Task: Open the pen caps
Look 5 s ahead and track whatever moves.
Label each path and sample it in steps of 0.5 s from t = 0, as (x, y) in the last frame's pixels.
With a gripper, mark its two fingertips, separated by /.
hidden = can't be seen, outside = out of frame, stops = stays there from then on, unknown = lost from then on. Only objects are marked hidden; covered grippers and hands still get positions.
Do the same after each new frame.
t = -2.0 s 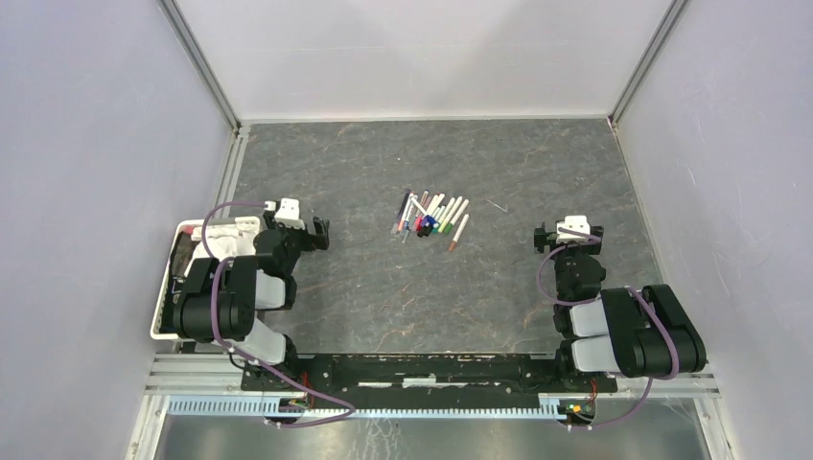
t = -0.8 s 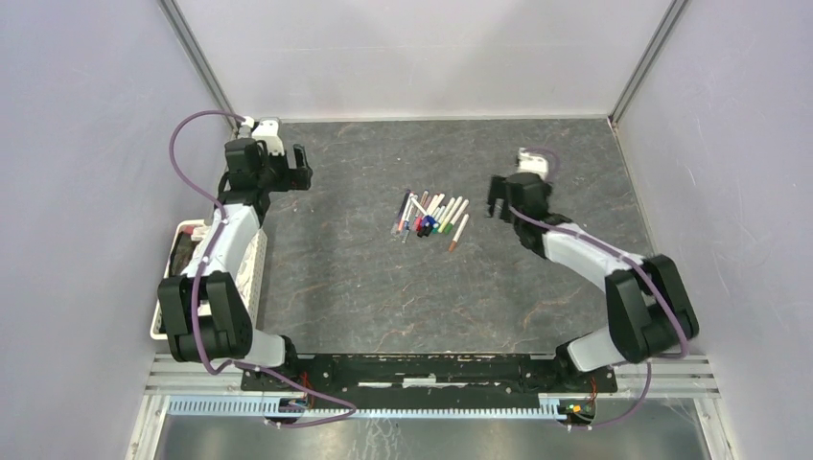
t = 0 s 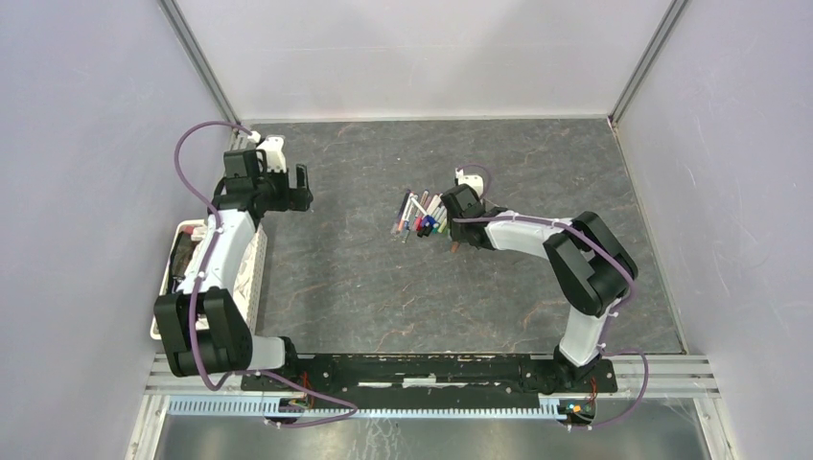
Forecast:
white marker with orange tip: (460, 230) (449, 227) (438, 224) (427, 219) (417, 207) (407, 195) (401, 190) (386, 221) (388, 243) (393, 249) (397, 252)
orange pen cap: (456, 247) (446, 244) (437, 242) (426, 238) (414, 228) (401, 218) (390, 214) hidden hidden hidden (375, 254)
robot's left gripper: (278, 195)/(311, 197) (287, 202)/(317, 211) (312, 205)/(334, 222) (362, 194)/(383, 212) (380, 201)/(397, 214) (391, 211)/(399, 218) (393, 219)/(393, 219) (369, 235)/(369, 235) (367, 247)/(367, 247) (365, 251)/(365, 251) (368, 237)/(368, 269)
robot's right gripper: (457, 231)/(472, 231) (461, 227)/(465, 227) (472, 237)/(472, 237) (421, 204)/(421, 204) (403, 187)/(403, 187) (399, 186)/(399, 186) (396, 189)/(402, 192) (408, 180)/(430, 177) (382, 234)/(394, 225) (380, 253)/(385, 248) (386, 254)/(387, 253)

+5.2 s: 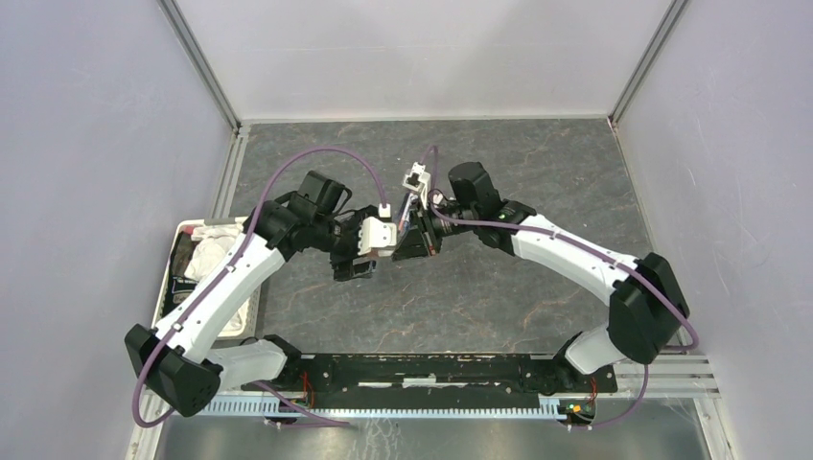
white marker with orange tip: (399, 253) (400, 254) (400, 255) (400, 255) (399, 255) (400, 257) (403, 252) (407, 244) (449, 255) (478, 265) (480, 269)
robot's left gripper: (373, 241)/(372, 275) (381, 255)/(380, 264) (379, 258)/(378, 266) (377, 259)/(377, 261) (375, 258)/(374, 260) (373, 256)/(373, 259) (382, 244)/(382, 247) (380, 241)/(380, 243) (325, 224)/(325, 227) (348, 249)/(348, 251) (357, 257)/(359, 264)
robot's right gripper: (393, 257)/(393, 256) (392, 255)/(392, 254) (395, 258)/(396, 257) (386, 261)/(388, 252) (376, 256)/(378, 251) (379, 257)/(379, 257) (392, 248)/(392, 247) (392, 245)/(392, 244) (436, 282)/(436, 282) (483, 268)/(484, 268) (483, 258)/(484, 257)

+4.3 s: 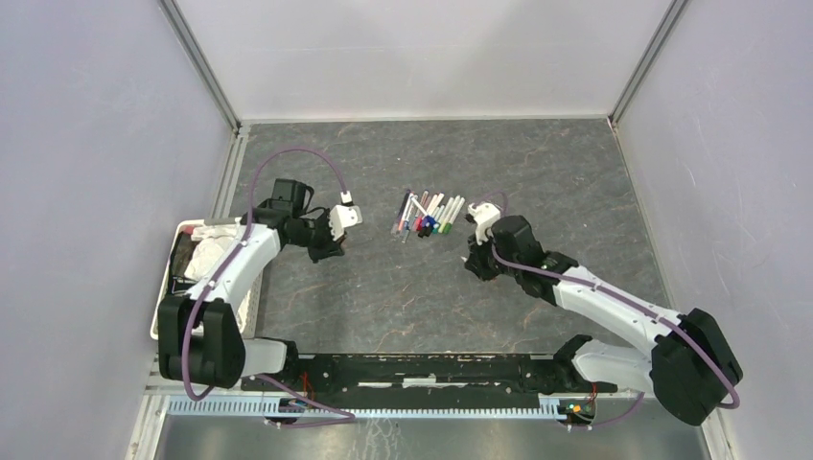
robot's left gripper: (343, 249)/(344, 251) (354, 254)/(356, 259) (356, 254)/(363, 272) (354, 210)/(369, 236) (339, 203)/(358, 225) (332, 208)/(351, 227) (333, 209)/(352, 229) (335, 211)/(353, 231) stops
robot's right gripper: (468, 263)/(469, 262) (485, 258)/(486, 258) (479, 262)/(480, 261) (472, 263)/(482, 261) (459, 224)/(472, 222) (450, 216)/(459, 214) (462, 216)/(470, 215) (455, 201)/(464, 201) (456, 209)/(465, 209) (466, 215)/(472, 215) (472, 217)/(472, 217)

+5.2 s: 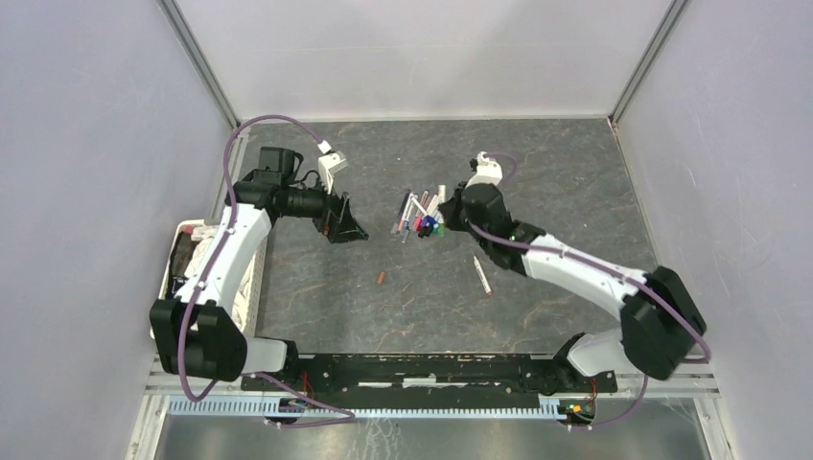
white marker with green tip: (442, 205) (394, 195) (389, 195) (385, 205) (380, 225) (379, 238) (382, 242) (391, 253) (399, 258) stops
green pen cap: (441, 230) (390, 222) (383, 222) hidden hidden hidden hidden (372, 255) stops
robot's left gripper: (354, 217)/(368, 235) (380, 226)/(388, 245) (388, 233)/(391, 242) (383, 233)/(383, 234) (356, 250)/(356, 251) (352, 250)/(352, 250) (353, 251)/(353, 252) (359, 243)/(360, 258) (374, 245)/(373, 268) (373, 260)/(373, 265) (371, 266)/(371, 267)
robot's right gripper: (445, 206)/(445, 206) (395, 195)/(395, 195) (384, 199)/(384, 199) (385, 194)/(392, 195) (365, 178)/(380, 176) (369, 228)/(379, 226) (367, 247)/(372, 245) (374, 253)/(374, 253) (386, 259)/(387, 259) (385, 258)/(385, 258) (377, 267)/(377, 265)

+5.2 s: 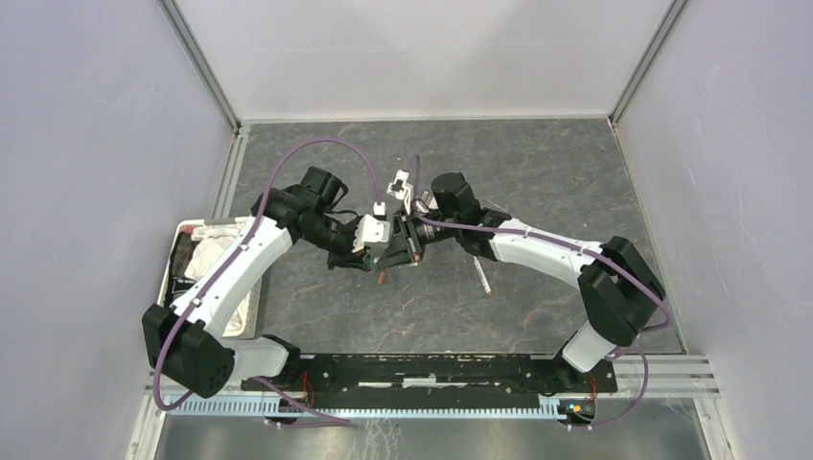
white marker with green tip: (400, 263) hidden hidden hidden hidden hidden hidden (527, 267) stops
green pen cap: (375, 262) hidden hidden hidden hidden hidden hidden (348, 266) stops
robot's left gripper: (370, 266)/(370, 267) (348, 249)/(348, 250) (349, 255)/(349, 256) (348, 255)/(350, 258) (343, 240)/(360, 264) (335, 200)/(355, 225) (328, 191)/(350, 214) (309, 173)/(335, 193) (312, 183)/(336, 203) (314, 187)/(337, 207) (319, 191)/(340, 211)
robot's right gripper: (378, 266)/(378, 265) (411, 271)/(412, 271) (463, 254)/(464, 254) (525, 255)/(526, 255) (527, 258)/(529, 257) (523, 256)/(533, 256) (520, 255)/(534, 254) (459, 204)/(474, 202) (447, 203)/(455, 202) (454, 207)/(460, 206) (452, 207)/(460, 207)

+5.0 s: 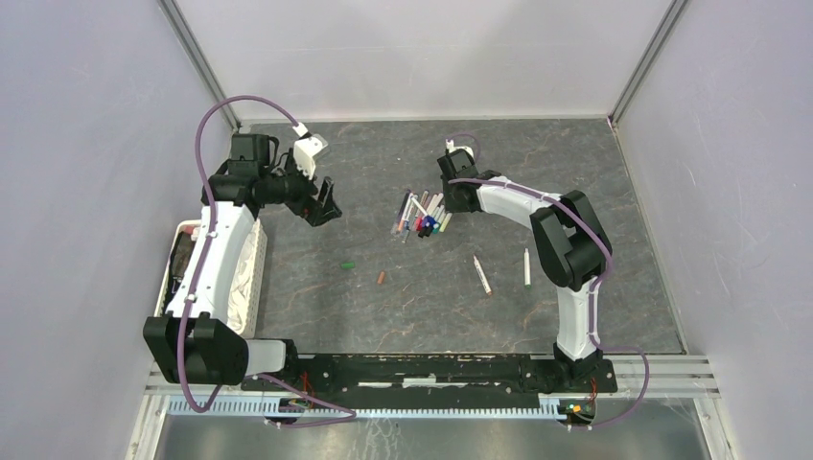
white marker with pale yellow cap: (450, 215) (453, 215) (460, 215) (427, 203) (386, 189) (377, 184) (375, 195) (368, 236) (371, 241) (375, 246) (377, 250)
robot's left gripper: (319, 192)/(341, 212) (322, 197)/(342, 217) (325, 199)/(345, 220) (336, 185)/(353, 207) (371, 205)/(380, 225) (381, 214)/(381, 215) (367, 220)/(367, 222) (351, 248)/(351, 249) (352, 248)/(352, 250) (350, 245)/(351, 253) (356, 247)/(355, 260)
robot's right gripper: (452, 207)/(459, 207) (455, 211)/(459, 210) (470, 223)/(470, 223) (423, 187)/(423, 187) (379, 179)/(379, 179) (380, 179)/(380, 179) (382, 174)/(401, 172) (368, 203)/(383, 196) (362, 239)/(371, 233) (365, 249)/(366, 248) (369, 256)/(370, 255)

